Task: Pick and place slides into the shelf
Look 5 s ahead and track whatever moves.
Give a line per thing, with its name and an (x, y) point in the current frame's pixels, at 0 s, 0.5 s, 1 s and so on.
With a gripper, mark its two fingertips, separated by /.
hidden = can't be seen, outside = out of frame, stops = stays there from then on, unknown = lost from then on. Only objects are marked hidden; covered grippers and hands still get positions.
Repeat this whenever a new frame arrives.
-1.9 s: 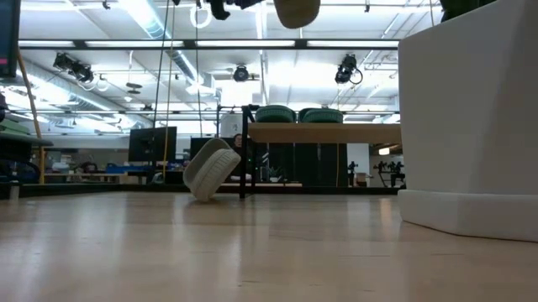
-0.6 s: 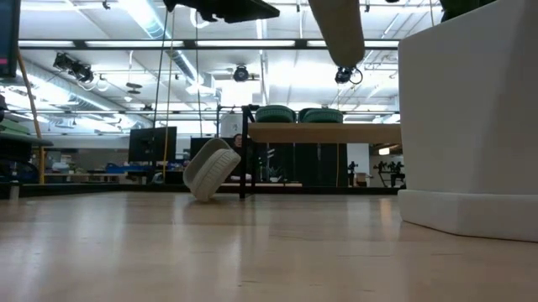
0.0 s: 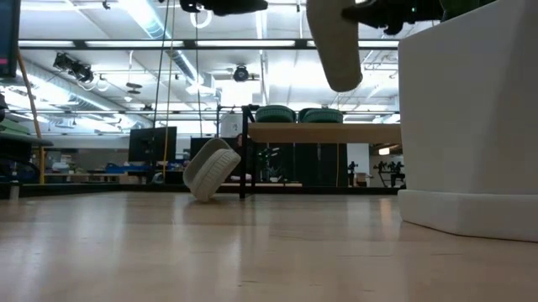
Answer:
beige slide sandal: (334, 35) (338, 46) (341, 49) (344, 68) (345, 77) (348, 77) stops
robot's left gripper: (265, 7)/(264, 7) (270, 24)/(270, 24) (263, 56)/(263, 56) (243, 46)/(244, 45) stops
robot's right gripper: (342, 13)/(341, 11) (346, 27)/(345, 26) (349, 32)/(348, 30) (349, 53)/(348, 51) (351, 62)/(350, 60) (355, 60)/(354, 59) (357, 62)/(354, 62) (356, 62)/(354, 61) (355, 68)/(352, 67) (356, 70)/(351, 70) (358, 74)/(350, 79)

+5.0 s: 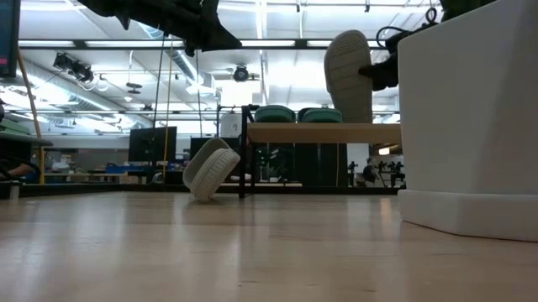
beige slide sandal: (349, 81) (353, 79) (351, 81) (351, 82) (351, 83) (351, 87) (351, 94) (354, 96) (356, 97) (368, 103) (378, 111)
robot's right gripper: (358, 74)/(350, 79) (362, 69)/(353, 76) (360, 74)/(351, 83) (362, 80)/(354, 92) (361, 83)/(354, 92) (360, 84)/(351, 88) (358, 104)/(353, 103) (363, 122)/(357, 114) (372, 109)/(366, 100) (386, 118)/(379, 109) (393, 122)/(385, 113)

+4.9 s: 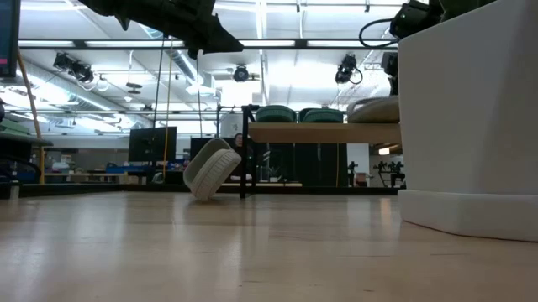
robot's left gripper: (242, 48)/(243, 47) (242, 48)/(243, 47) (241, 56)/(241, 55) (240, 59)/(240, 59) (238, 62)/(239, 61) stops
robot's right gripper: (393, 122)/(385, 113) (397, 119)/(388, 109) (383, 75)/(382, 75) (371, 100)/(370, 105) (365, 93)/(364, 105) (366, 98)/(366, 110) (367, 101)/(366, 107) (366, 104)/(366, 104) (360, 100)/(360, 100) (365, 92)/(365, 92) (367, 87)/(367, 87)

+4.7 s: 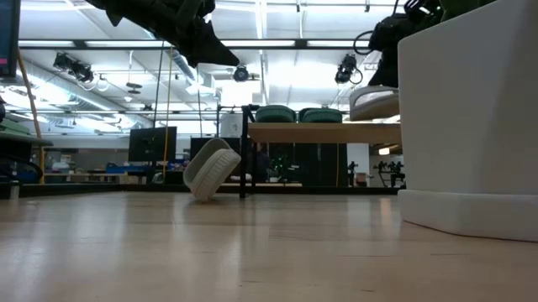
beige slide sandal: (381, 104) (377, 105) (374, 106) (373, 107) (373, 108) stops
robot's left gripper: (238, 63)/(238, 62) (238, 63)/(238, 62) (238, 63)/(238, 63) (238, 63)/(238, 63) (238, 63)/(238, 62) (238, 63)/(238, 62) (238, 63)/(238, 62) (238, 63)/(238, 62) (230, 84)/(230, 84) (210, 125)/(211, 125) (196, 131)/(196, 131)
robot's right gripper: (368, 85)/(368, 85) (365, 88)/(365, 88) (363, 86)/(363, 86) (361, 86)/(361, 86) (362, 94)/(362, 94) (360, 92)/(360, 92) (355, 105)/(355, 105) (355, 105)/(353, 109) (344, 70)/(342, 75) (346, 54)/(342, 59) (341, 60)/(336, 63)

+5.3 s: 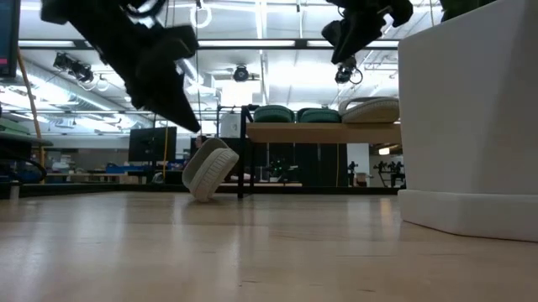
beige slide sandal: (209, 169) (209, 169) (209, 169) (209, 169) (209, 169) (209, 169) (209, 169) (209, 169) (209, 169) (205, 169) (162, 125)
robot's left gripper: (197, 130)/(197, 130) (192, 110)/(195, 108) (208, 142)/(224, 136) (229, 147)/(250, 147) (224, 139)/(238, 144) (213, 172)/(219, 177) (201, 207)/(203, 208) (194, 186)/(204, 192) (193, 178)/(223, 186) (201, 187)/(217, 193) (135, 147)/(141, 151)

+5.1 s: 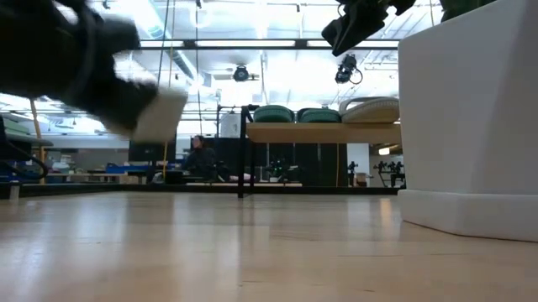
beige slide sandal: (151, 114) (185, 10) hidden hidden hidden hidden hidden hidden hidden hidden hidden
robot's left gripper: (128, 124)/(134, 128) (163, 33)/(167, 34) (156, 27)/(160, 28) outside outside outside outside outside outside outside outside
robot's right gripper: (339, 52)/(334, 56) (333, 30)/(327, 33) outside outside outside outside outside outside outside outside outside

